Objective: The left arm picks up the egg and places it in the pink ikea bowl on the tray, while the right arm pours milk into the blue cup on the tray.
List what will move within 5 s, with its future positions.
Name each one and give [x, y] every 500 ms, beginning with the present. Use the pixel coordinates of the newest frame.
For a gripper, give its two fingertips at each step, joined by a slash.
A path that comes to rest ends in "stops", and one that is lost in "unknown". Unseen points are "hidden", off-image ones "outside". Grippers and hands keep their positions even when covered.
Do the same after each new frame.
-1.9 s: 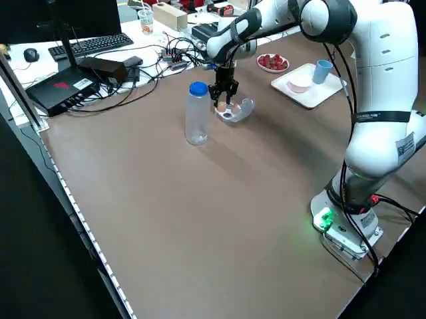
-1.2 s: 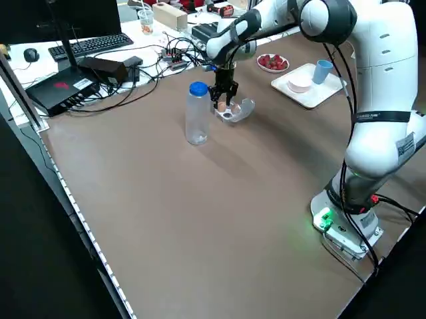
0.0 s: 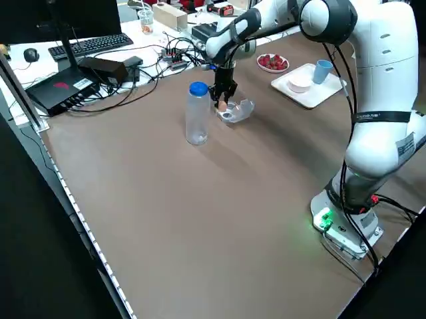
brown egg: [222, 106] [225, 98] [238, 88] [266, 78] [289, 75] [292, 77] [294, 78] [297, 79] [300, 81] [303, 83] [305, 84]
blue and white milk carton: [366, 42] [363, 39] [361, 34] [361, 28] hidden hidden hidden [350, 35] [349, 37] [348, 40] [351, 36]
left gripper: [217, 108]/[226, 104] [220, 99]/[229, 96] [232, 89]/[241, 86] [261, 79]/[269, 75] [286, 75]/[291, 71] [289, 74]/[293, 70] [291, 73]/[296, 69] [288, 66]/[294, 62] [272, 48]/[285, 45] [257, 30]/[276, 28] [248, 22]/[270, 21]
right gripper: [361, 37]/[373, 44] [359, 36]/[371, 42] [357, 31]/[369, 37] [355, 24]/[366, 30] [351, 23]/[362, 30] [350, 25]/[360, 32] [349, 27]/[359, 34] [349, 29]/[357, 36] [348, 30]/[357, 38] [347, 30]/[356, 39] [350, 27]/[359, 36]

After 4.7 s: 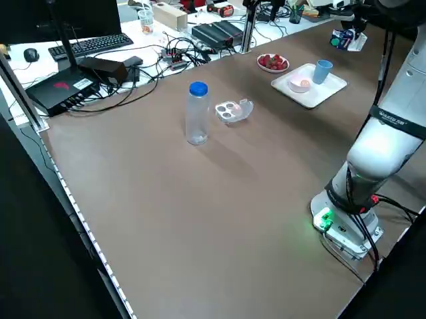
blue and white milk carton: [347, 41] [355, 32] [361, 24] [365, 26] [366, 30] [364, 36] [363, 40] [364, 40] stops
left gripper: [250, 22]/[272, 21] [246, 22]/[269, 21] [244, 22]/[266, 21] [243, 23]/[265, 21] [242, 23]/[263, 21] [240, 24]/[262, 21] stops
right gripper: [347, 31]/[355, 40] [353, 24]/[362, 32] [358, 19]/[368, 26] [359, 21]/[371, 30] [359, 25]/[371, 35] [358, 32]/[370, 41] [358, 35]/[369, 44] stops

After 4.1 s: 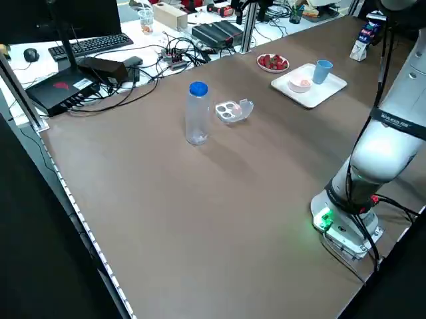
right gripper: [359, 37]/[371, 45] [359, 37]/[371, 46] [358, 37]/[372, 47] [358, 38]/[372, 47] [360, 37]/[374, 46] [361, 36]/[376, 44] [362, 31]/[377, 39] [360, 22]/[377, 29] outside outside outside

